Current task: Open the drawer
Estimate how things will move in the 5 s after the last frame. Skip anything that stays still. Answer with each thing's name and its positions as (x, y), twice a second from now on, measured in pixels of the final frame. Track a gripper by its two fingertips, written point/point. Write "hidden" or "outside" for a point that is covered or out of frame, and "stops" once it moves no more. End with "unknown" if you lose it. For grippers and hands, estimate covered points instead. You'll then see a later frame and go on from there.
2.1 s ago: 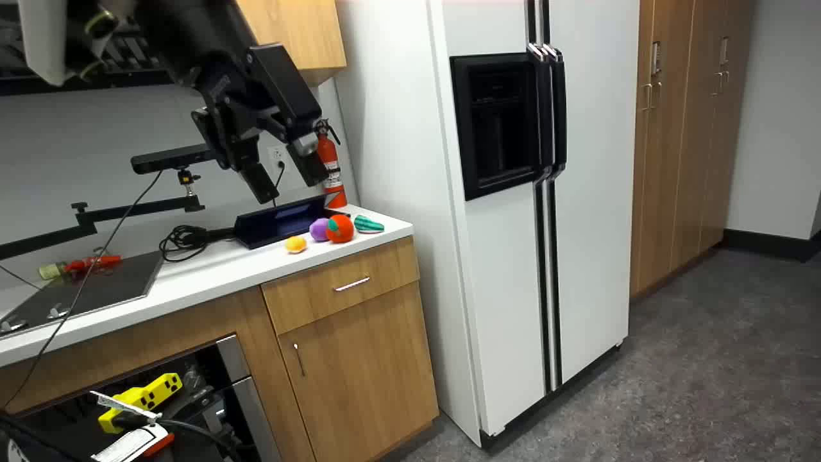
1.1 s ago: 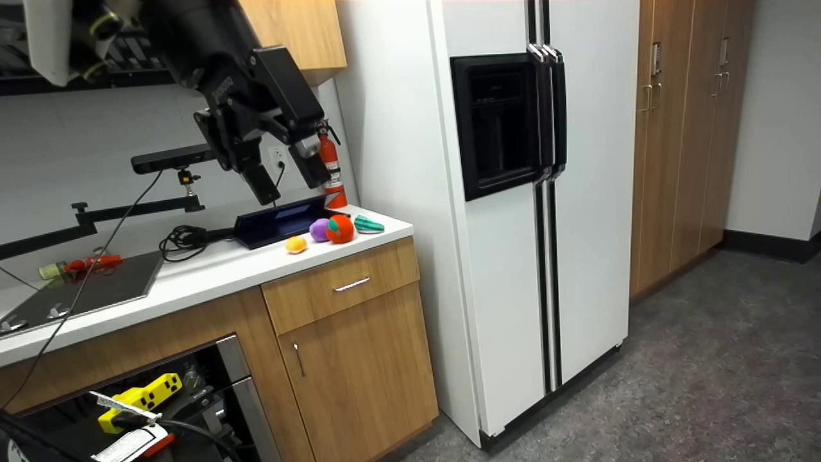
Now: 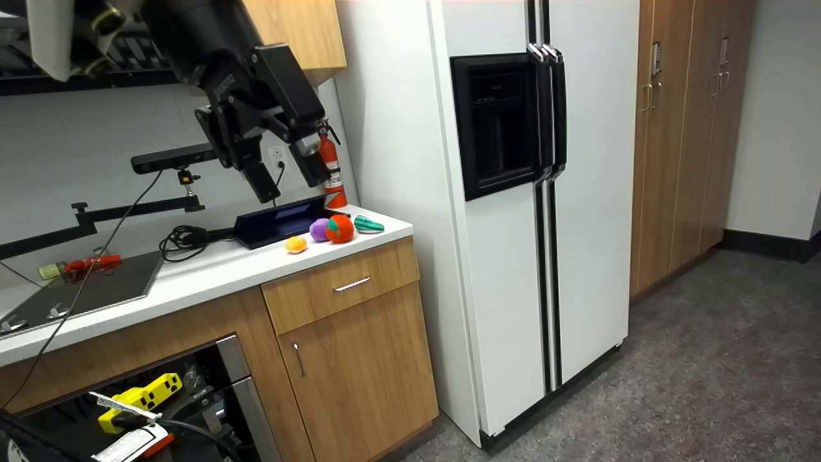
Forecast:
gripper: (318, 181)/(273, 198) (303, 193)/(259, 204) (303, 194)/(259, 205) (303, 195)/(259, 206) (303, 195)/(259, 206) (300, 198)/(256, 208) (304, 194)/(259, 205) (311, 188)/(263, 201) (310, 190)/(262, 203) (333, 202)/(282, 211) (378, 208)/(326, 213)

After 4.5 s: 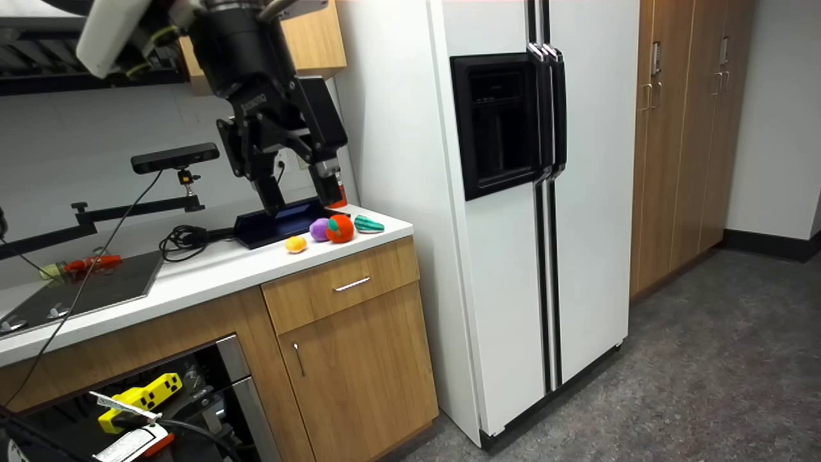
gripper: (330, 202)/(280, 211) (375, 207)/(323, 213) (401, 214)/(352, 217) (403, 218)/(354, 221) (417, 233)/(370, 233) (422, 229)/(381, 225) (404, 225)/(369, 218) (405, 227)/(369, 220) (403, 241)/(370, 233) (394, 247)/(364, 237) (393, 260)/(365, 249)

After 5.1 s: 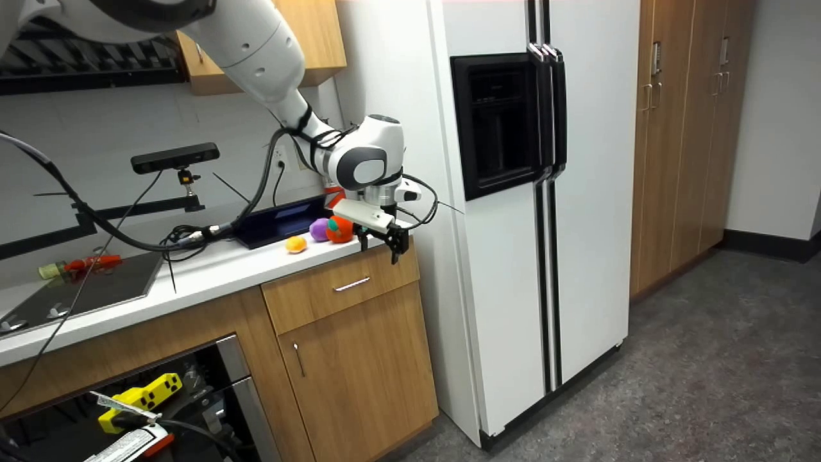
wooden drawer with metal handle: (343, 285) (343, 285) (343, 285) (343, 285) (343, 285) (343, 285) (343, 285) (343, 285) (345, 288) (351, 293) (357, 299)
gripper: (393, 262)/(366, 250) (386, 268)/(360, 255) (379, 275)/(354, 261) (372, 281)/(348, 265) (372, 281)/(348, 265) (373, 287)/(349, 270) (372, 298)/(349, 280) (373, 302)/(351, 285) (379, 304)/(355, 287) (396, 312)/(371, 296) (407, 322)/(382, 304)

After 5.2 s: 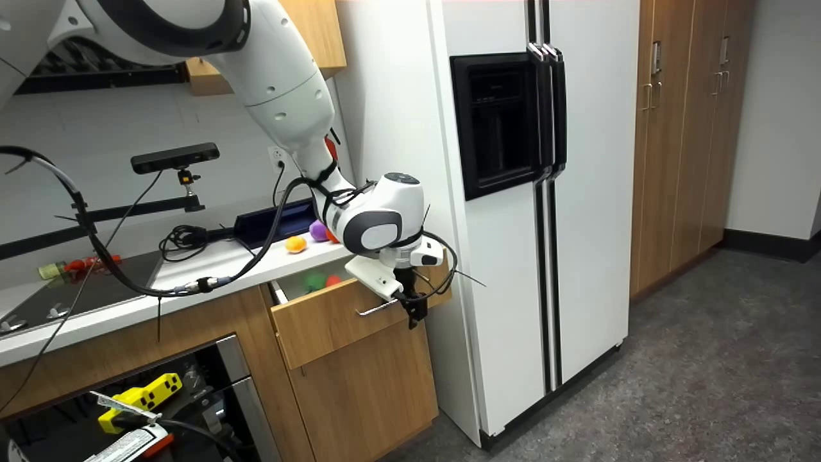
wooden drawer with metal handle: (359, 302) (360, 302) (360, 303) (359, 302) (359, 302) (360, 303) (364, 307) (373, 314) (377, 318) stops
gripper: (411, 326)/(386, 307) (417, 332)/(393, 312) (388, 269)/(363, 255) (365, 247)/(343, 238) (349, 260)/(344, 258) (355, 280)/(355, 280) (368, 285)/(368, 285) (387, 292)/(386, 292) (411, 286)/(411, 285) (429, 278)/(429, 278) (428, 276)/(428, 276)

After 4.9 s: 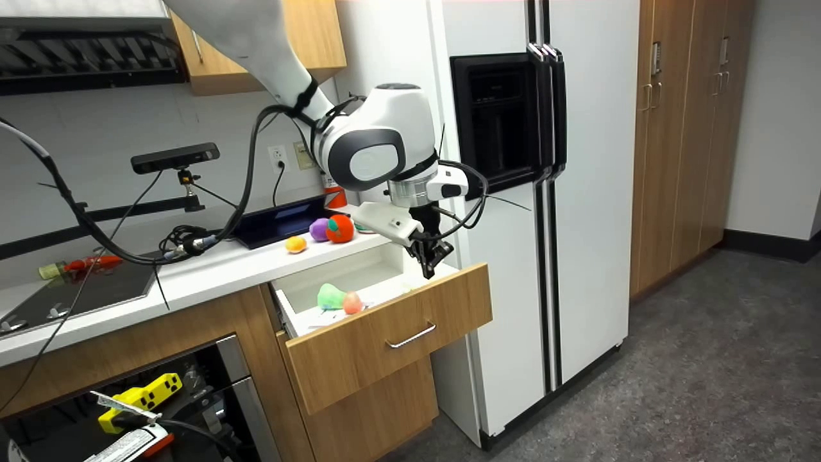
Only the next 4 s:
gripper: (429, 277)/(429, 277) (427, 274)/(427, 274) (428, 274)/(428, 273) (431, 272)/(420, 269) (422, 262)/(390, 255) (379, 237)/(344, 230) stops

